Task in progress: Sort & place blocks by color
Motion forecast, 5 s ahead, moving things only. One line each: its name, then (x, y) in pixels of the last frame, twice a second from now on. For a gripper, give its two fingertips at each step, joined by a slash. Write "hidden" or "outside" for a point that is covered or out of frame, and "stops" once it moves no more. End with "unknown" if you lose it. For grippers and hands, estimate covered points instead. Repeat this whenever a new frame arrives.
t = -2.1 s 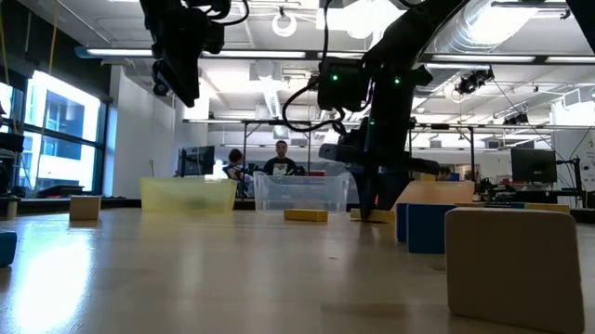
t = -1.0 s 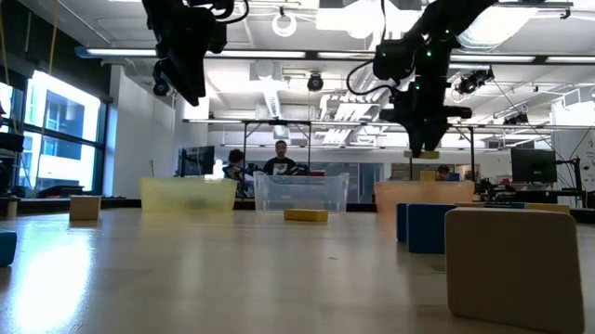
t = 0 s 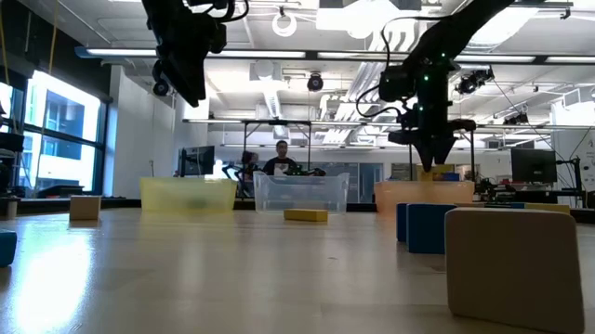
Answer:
robot's left gripper: (197, 107)/(203, 101) (206, 105)/(212, 99) (206, 105)/(212, 98) (206, 105)/(213, 98) (196, 110)/(207, 102) (195, 105)/(203, 94) (187, 92)/(195, 75) (159, 72)/(168, 45) (107, 45)/(118, 6) (76, 29)/outside (82, 31)/outside
robot's right gripper: (429, 173)/(435, 172) (421, 179)/(426, 178) (414, 181)/(424, 180) (407, 173)/(420, 173) (395, 145)/(409, 148) (381, 126)/(397, 133) (424, 122)/(439, 129) (447, 93)/(450, 108) (423, 42)/(410, 67) (445, 76)/(403, 82) (461, 154)/(411, 150)

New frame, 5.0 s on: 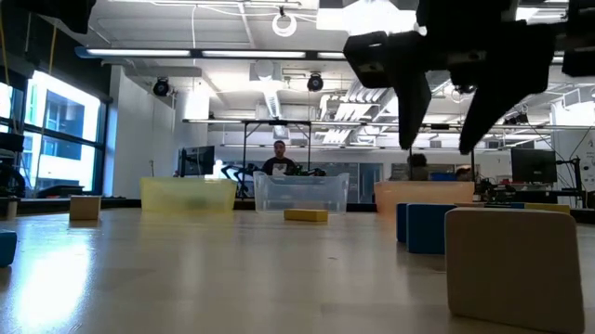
thick blue block: (427, 228) (427, 228) (421, 226) (406, 221) (368, 193) (315, 149) (271, 113) (265, 91) (259, 64) (251, 36) (246, 27)
robot's left gripper: (82, 31)/outside (82, 31)/outside (85, 32)/outside (104, 39)/outside (154, 65)/(167, 42) (184, 100)/(197, 93) (196, 112)/(207, 109) (213, 108)/(223, 99) (229, 84)/(234, 66) (243, 49)/(241, 25) (249, 37)/(246, 11)
robot's right gripper: (461, 154)/(411, 150) (456, 214)/(408, 204) (455, 233)/(419, 224) (430, 227)/(428, 226) (328, 167)/(328, 167) (273, 124)/(273, 124) (265, 110)/(265, 110) (259, 84)/(259, 84) (255, 51)/(255, 51) (252, 25)/(252, 25) (247, 18)/(247, 18)

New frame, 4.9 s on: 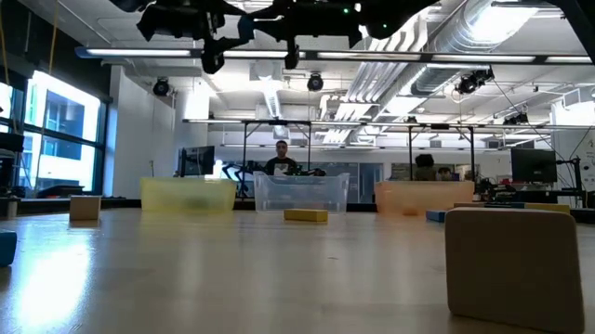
thick blue block: (246, 28) (244, 26) (244, 25) (246, 27) (238, 55) (220, 110) (202, 160) (188, 184) (182, 191) (179, 196) (176, 200)
robot's left gripper: (248, 39)/(246, 14) (250, 36)/(247, 10) (250, 31)/(249, 19) (250, 33)/(249, 21) (243, 61)/(244, 52) (220, 119)/(225, 115) (190, 169)/(196, 168) (185, 180)/(191, 180) (179, 181)/(190, 181) (173, 171)/(185, 170) (189, 127)/(200, 123)
robot's right gripper: (247, 18)/(247, 18) (246, 18)/(246, 18) (246, 17)/(246, 17) (247, 14)/(249, 24) (266, 33)/(269, 44) (274, 42)/(277, 53) (275, 82)/(280, 92) (271, 99)/(277, 108) (269, 112)/(279, 121) (285, 130)/(298, 140) (299, 168)/(314, 173)

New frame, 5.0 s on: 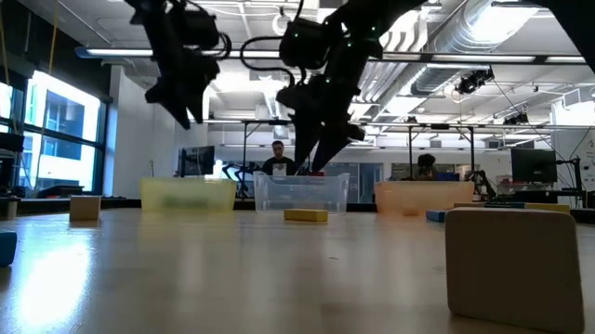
yellow block: (306, 215) (305, 215) (304, 215) (304, 215) (333, 178) (361, 157) (389, 161) (416, 165) (426, 177) (424, 194) hidden
robot's left gripper: (189, 127)/(200, 123) (196, 97)/(206, 87) stops
robot's right gripper: (299, 168)/(314, 173) (303, 202)/(317, 205) (306, 225)/(320, 223) (310, 220)/(317, 219) (332, 175)/(338, 175) (373, 149)/(378, 146) (408, 153)/(412, 150) (428, 166)/(434, 166) (418, 173)/(423, 174) (421, 189)/(427, 190) (420, 189)/(428, 190)

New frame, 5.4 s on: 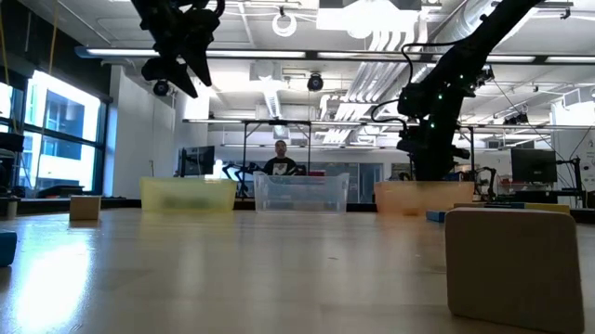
long flat blue block: (4, 249) (4, 249) (4, 249) (4, 249) (4, 249) (4, 249) (4, 249) (3, 248) (2, 245) (8, 235) (45, 193)
robot's left gripper: (197, 98)/(209, 87) (191, 98)/(206, 86) (184, 81)/(202, 63) (149, 51)/(171, 25) (71, 49)/(99, 14) outside outside outside outside outside outside
robot's right gripper: (419, 189)/(430, 190) (406, 173)/(417, 175) (399, 159)/(410, 163) (394, 157)/(405, 162) (393, 153)/(403, 159) (398, 154)/(407, 158) (403, 155)/(411, 159) (402, 155)/(410, 159) stops

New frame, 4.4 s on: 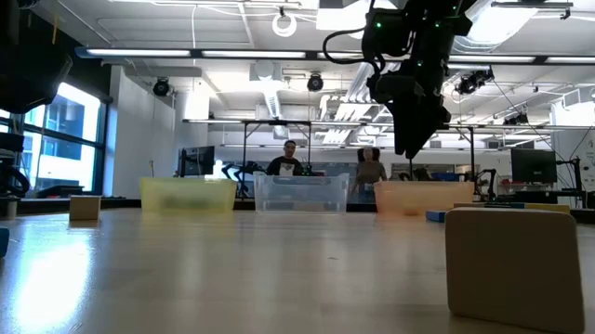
long flat blue block: (1, 243) (38, 201) (75, 159) (121, 116) (207, 68) (240, 64) (237, 89) (227, 113) (198, 138) (190, 167) (189, 181)
robot's left gripper: outside outside outside (124, 131)/(130, 121) (230, 60)/(236, 50) (239, 56)/(243, 43) (249, 80)/(253, 70) (218, 120)/(224, 117) (185, 145)/(190, 144) (184, 171)/(189, 171) (182, 187)/(190, 187)
robot's right gripper: (399, 155)/(408, 158) (398, 155)/(408, 158) (378, 139)/(388, 150) (358, 122)/(363, 136) (334, 101)/(331, 113) (310, 47)/(300, 53) (303, 31)/(294, 35) (299, 53)/(300, 60) (304, 66)/(311, 76) (313, 79)/(323, 90) (341, 103)/(353, 113)

